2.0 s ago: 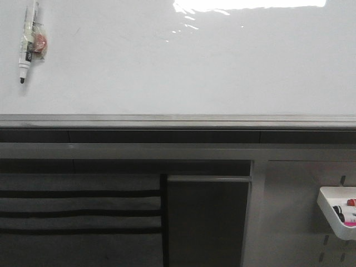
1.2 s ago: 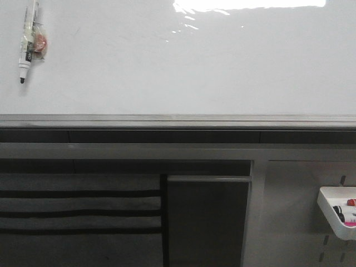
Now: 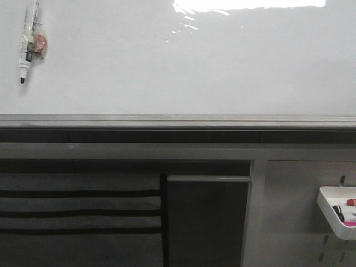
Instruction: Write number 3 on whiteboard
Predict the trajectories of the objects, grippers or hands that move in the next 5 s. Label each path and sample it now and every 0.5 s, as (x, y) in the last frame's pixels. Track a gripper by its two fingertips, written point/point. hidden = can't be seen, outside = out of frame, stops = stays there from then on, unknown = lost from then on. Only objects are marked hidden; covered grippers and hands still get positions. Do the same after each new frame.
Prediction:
white marker with taped red magnet: (31, 37) (31, 37) (31, 37) (31, 37) (31, 37) (31, 37) (30, 36) (29, 36) (28, 35) (24, 35) (82, 44)
left gripper: outside outside outside outside outside (7, 51)/(0, 13) (22, 57)/(16, 24) (31, 58)/(37, 32) (31, 58)/(41, 34) (15, 64)/(15, 36) (55, 85)/(54, 54)

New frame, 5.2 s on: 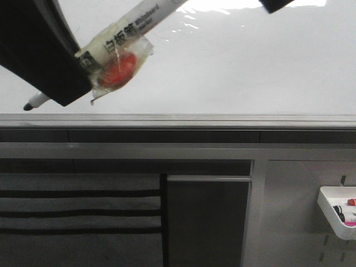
white marker with taped red magnet: (111, 49) (123, 49) (123, 49) (132, 41) (204, 9) (313, 1) (265, 7) (218, 13) (231, 36) (236, 58) (218, 47)
left gripper: (77, 96)/(77, 62) (88, 100)/(91, 64) (88, 100)/(91, 64) (82, 83)/(84, 49) (61, 21)/(58, 0) outside outside outside outside outside outside
right gripper: (266, 6)/(253, 0) (149, 50)/(136, 27) (148, 51)/(139, 30) (157, 42)/(149, 23) (190, 12)/(180, 0) outside (296, 3)/(285, 0) (238, 9)/(225, 4) (247, 32)/(234, 25) (253, 54)/(240, 47) (239, 46)/(227, 34)

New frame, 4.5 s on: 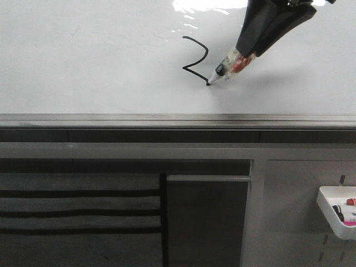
white marker with taped red magnet: (236, 58) (218, 47) (200, 37) (181, 27) (179, 24) (180, 25) (172, 22) (94, 19) (43, 33) (39, 48) (39, 48)
left gripper: outside outside outside (34, 26)/(24, 6) (134, 76)/(128, 33) (153, 79)/(148, 42) (145, 70)/(140, 41) (81, 58)/(74, 30) (40, 64)/(37, 35) (34, 68)/(35, 39) (13, 21)/(10, 11)
right gripper: (253, 54)/(240, 47) (239, 46)/(227, 34) (226, 38)/(214, 22) (205, 29)/(194, 11) (204, 27)/(193, 8) (204, 27)/(193, 8) (212, 27)/(202, 3) outside outside outside outside

